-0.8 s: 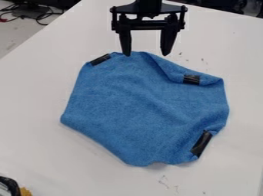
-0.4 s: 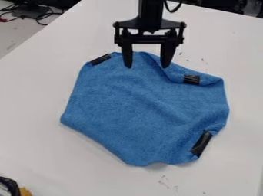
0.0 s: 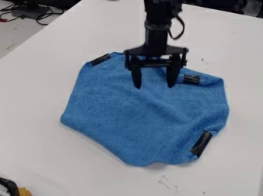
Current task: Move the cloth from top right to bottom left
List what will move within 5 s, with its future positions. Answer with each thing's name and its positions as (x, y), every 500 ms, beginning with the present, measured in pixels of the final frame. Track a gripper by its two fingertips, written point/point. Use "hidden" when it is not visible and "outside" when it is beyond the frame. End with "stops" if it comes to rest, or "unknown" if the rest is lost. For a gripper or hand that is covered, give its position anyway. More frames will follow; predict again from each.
blue cloth: (145, 109) (145, 109) (145, 109) (142, 111) (136, 114) (125, 115) (106, 116) (90, 122) (73, 127) (67, 130) (67, 130)
black robot gripper: (138, 88)/(171, 87) (144, 95)/(174, 95) (149, 103)/(178, 103) (147, 107)/(176, 108) (140, 110)/(168, 110) (130, 110)/(157, 110) (110, 110)/(138, 110) (93, 112)/(123, 111) (77, 114)/(108, 113) (83, 101)/(114, 99) (109, 83)/(141, 81)

